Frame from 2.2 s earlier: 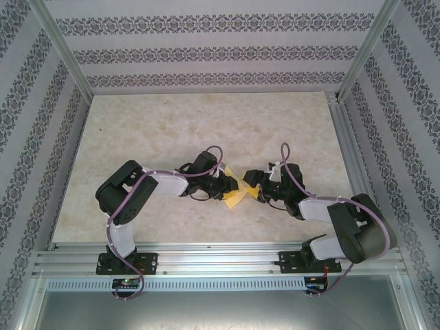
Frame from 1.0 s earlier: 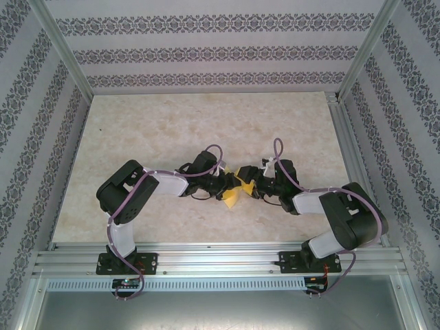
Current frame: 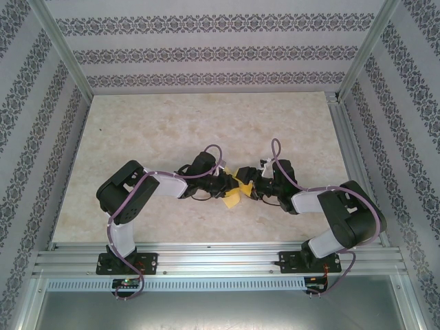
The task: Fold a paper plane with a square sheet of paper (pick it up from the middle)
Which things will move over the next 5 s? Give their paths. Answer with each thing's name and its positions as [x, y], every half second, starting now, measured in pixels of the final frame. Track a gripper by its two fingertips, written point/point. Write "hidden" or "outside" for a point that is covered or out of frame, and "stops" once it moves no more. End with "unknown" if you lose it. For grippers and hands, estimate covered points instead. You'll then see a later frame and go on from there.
yellow paper sheet: [232, 186] [232, 186] [228, 184] [224, 181] [221, 179] stops
robot's left gripper: [237, 191]/[240, 188] [238, 190]/[239, 189] [236, 188]/[236, 188] [225, 187]/[225, 187] [219, 188]/[220, 187] [220, 187]/[220, 187] [220, 185]/[221, 185] [222, 184]/[222, 184] stops
robot's right gripper: [232, 176]/[238, 187] [233, 177]/[238, 188] [239, 173]/[248, 182] [239, 184]/[244, 187] [235, 192]/[236, 192] [231, 191]/[241, 194] [244, 165]/[260, 175] [237, 183]/[240, 184] [228, 190]/[229, 191] [230, 193]/[231, 193] [230, 193]/[232, 194]

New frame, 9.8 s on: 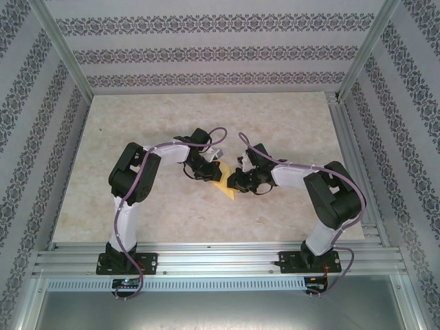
robot's right gripper: [226, 187]/[228, 188] [228, 188]/[230, 189] [225, 176]/[227, 176] [228, 180]/[230, 181] [228, 170]/[229, 171] [229, 175]/[231, 176] [228, 166]/[229, 167] [231, 170]/[232, 171] [229, 166]/[230, 168] [230, 169]/[231, 170] [230, 173]/[232, 174]

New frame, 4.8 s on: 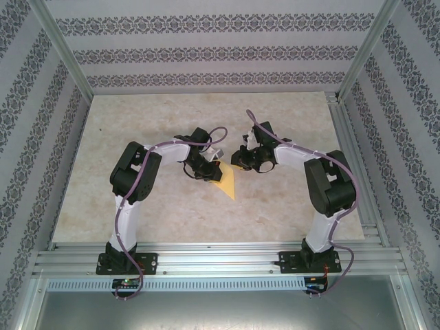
robot's left gripper: [220, 182]/[221, 182] [220, 182]/[221, 182] [220, 182]/[221, 182] [220, 183]/[221, 183] [219, 182]/[221, 182] [214, 170]/[218, 170] [226, 178]/[227, 178] [222, 185]/[223, 185] stops
robot's right gripper: [230, 164]/[232, 165] [229, 180]/[231, 181] [229, 190]/[231, 192] [228, 191]/[230, 192] [229, 196]/[231, 198] [234, 178]/[239, 180] [233, 175]/[238, 177] [230, 175]/[235, 178] [227, 176]/[232, 178] [227, 175]/[230, 176] [228, 186]/[230, 187]

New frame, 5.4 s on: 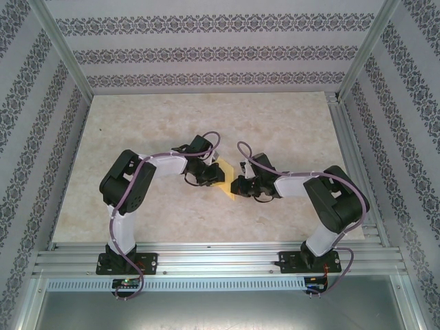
robot's left gripper: [221, 184]/[224, 182] [224, 177]/[232, 169] [225, 178]/[233, 168] [226, 181]/[233, 173] [225, 182]/[232, 175] [228, 181]/[234, 175] [228, 182]/[235, 176] [228, 183]/[235, 177] [228, 182]/[235, 176] [228, 181]/[235, 176] [228, 181]/[232, 178]

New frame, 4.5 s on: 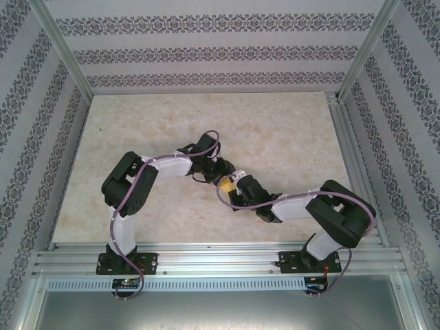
robot's right gripper: [230, 194]/[231, 193] [230, 194]/[232, 193] [232, 193]/[237, 192] [234, 184]/[239, 184] [240, 184]/[242, 185] [238, 186]/[241, 186] [234, 190]/[238, 190] [234, 191]/[236, 191] [232, 187]/[237, 186] [231, 192]/[235, 192] [231, 193]/[231, 193]

